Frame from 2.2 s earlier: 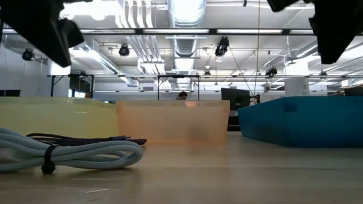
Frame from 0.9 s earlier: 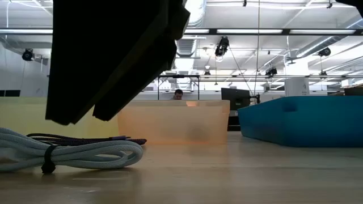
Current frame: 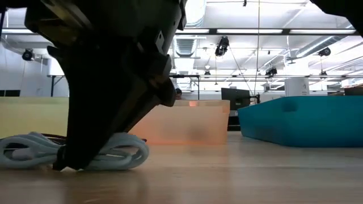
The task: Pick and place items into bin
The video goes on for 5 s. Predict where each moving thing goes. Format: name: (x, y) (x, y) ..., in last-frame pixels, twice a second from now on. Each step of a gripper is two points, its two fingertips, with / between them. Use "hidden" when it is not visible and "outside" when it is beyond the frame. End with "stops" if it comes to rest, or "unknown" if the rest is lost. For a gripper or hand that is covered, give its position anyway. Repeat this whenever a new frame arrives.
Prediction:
light grey coiled cable: (72, 151) (69, 28) hidden hidden hidden hidden hidden hidden hidden hidden hidden
black coiled cable: (24, 147) (24, 147) (24, 147) (24, 147) (24, 147) (24, 147) (24, 96) (26, 19) hidden hidden hidden
robot's right gripper: (74, 171)/(77, 170) (63, 34)/(64, 35) (71, 63)/(87, 74) (75, 47)/(98, 64) outside/(33, 103) outside/(18, 148) (29, 152)/(32, 152) (66, 64)/(68, 65) (48, 50)/(70, 68) (64, 93)/(87, 95) (88, 130)/(104, 128)

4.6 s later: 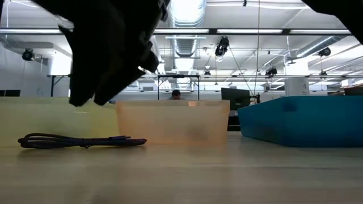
dark purple braided cable: (82, 141) (82, 141) (82, 141) (82, 141) (82, 141) (82, 141) (82, 141) (82, 141) (75, 143) (60, 148) (59, 148)
robot's left gripper: outside outside outside outside outside outside (59, 40)/(59, 40) (46, 64)/(46, 64) (46, 63)/(46, 63) (47, 61)/(47, 61) (47, 58)/(47, 58)
robot's right gripper: (72, 102)/(93, 102) (86, 134)/(103, 132) (79, 136)/(96, 133) (114, 86)/(125, 85) (138, 47)/(149, 49) (122, 34)/(137, 41) (109, 105)/(110, 104) (102, 123)/(102, 123) (103, 144)/(104, 144) (76, 73)/(77, 73) (26, 131)/(66, 132)

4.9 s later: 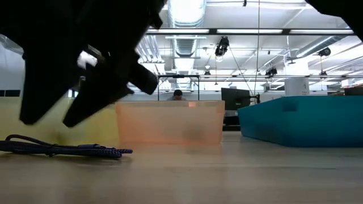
dark purple braided cable: (60, 148) (57, 149) (59, 129) (70, 79) hidden hidden hidden hidden hidden hidden hidden
robot's left gripper: (47, 59)/(47, 59) (48, 52)/(48, 52) (51, 39)/(51, 39) (59, 1)/(59, 1) (71, 7)/(71, 7) (74, 16)/(74, 16) outside (130, 33)/(130, 33) (127, 43)/(127, 43) (123, 38)/(123, 38) (124, 40)/(124, 40)
robot's right gripper: (24, 122)/(59, 125) (5, 165)/(55, 162) (71, 167)/(72, 167) (58, 31)/(59, 32) (69, 62)/(79, 70) (141, 17)/(163, 29) (246, 42)/(258, 46) (262, 100)/(277, 102) (240, 128)/(255, 128) (245, 133)/(258, 132) (244, 128)/(244, 128)

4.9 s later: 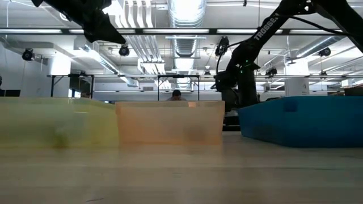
thin white coiled cable: hidden hidden (166, 36) (162, 30) (163, 34) (165, 38) (166, 39) (156, 45) (107, 61) hidden hidden
robot's left gripper: (124, 39)/(124, 39) (126, 43)/(126, 43) (140, 32)/(140, 21) (157, 29)/(156, 16) (156, 41)/(156, 34) (157, 48)/(159, 36) (163, 48)/(166, 34) (165, 46)/(165, 45) (114, 53)/(114, 53) (67, 98)/(69, 97) (74, 77)/(81, 63)
robot's right gripper: (251, 133)/(252, 133) (197, 71)/(198, 71) (164, 38)/(165, 39) (158, 28)/(158, 29) (159, 32)/(159, 32) (162, 38)/(162, 39) (162, 38)/(163, 39) (160, 35)/(161, 38) (168, 26)/(175, 36) (167, 24)/(174, 36) (169, 27)/(176, 38)

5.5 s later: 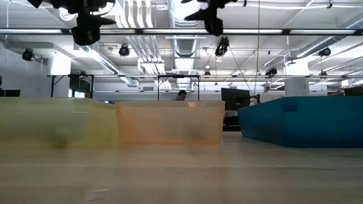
robot's left gripper: (115, 17)/outside outside (89, 22)/(76, 3) (73, 34)/(62, 13) (63, 23)/(49, 0) (64, 27)/(51, 5) stops
robot's right gripper: (177, 7)/(180, 20) outside (256, 11)/(252, 26) (272, 34)/(267, 47) (304, 21)/(292, 36) (324, 14)/(307, 31) stops

